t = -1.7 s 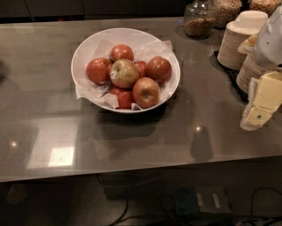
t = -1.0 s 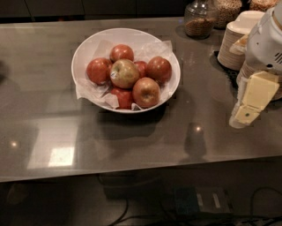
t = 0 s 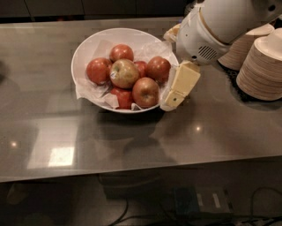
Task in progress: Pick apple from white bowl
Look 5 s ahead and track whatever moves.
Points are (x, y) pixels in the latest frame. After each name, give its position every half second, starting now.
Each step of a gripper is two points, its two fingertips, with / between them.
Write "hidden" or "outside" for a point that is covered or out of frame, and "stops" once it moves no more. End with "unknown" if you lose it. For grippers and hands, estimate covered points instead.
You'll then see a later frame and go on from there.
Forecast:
robot gripper: (166, 108)/(166, 37) (158, 102)/(156, 35) (149, 97)/(146, 33) (141, 90)/(137, 30) (133, 82)/(129, 27) (129, 77)/(124, 24) (129, 80)/(126, 25) (128, 83)/(127, 28) (126, 89)/(126, 35) (123, 82)/(124, 51) (124, 81)/(123, 55)

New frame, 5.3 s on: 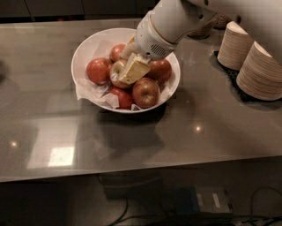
green-red apple with sticker: (124, 74) (124, 74) (124, 74) (124, 74) (124, 74) (124, 74) (123, 73) (123, 73) (124, 73) (126, 71) (129, 67)
robot gripper: (124, 82)/(123, 56) (125, 93)/(125, 46) (125, 93)/(124, 48) (124, 90)/(123, 55) (123, 90)/(122, 58) (121, 92)/(121, 59) (120, 92)/(121, 60) (120, 92)/(121, 60) (121, 90)/(122, 59) (122, 87)/(123, 56) (125, 83)/(126, 52)

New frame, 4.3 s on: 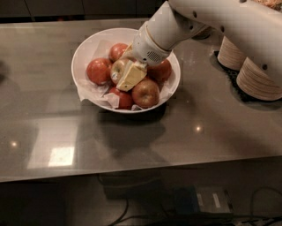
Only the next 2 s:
green-red apple with sticker: (125, 72) (128, 68) (131, 65) (136, 60) (145, 52)
robot gripper: (121, 89)/(123, 58) (124, 85)/(125, 54) (127, 81)/(127, 50) (131, 76)/(132, 44) (140, 69)/(140, 37)

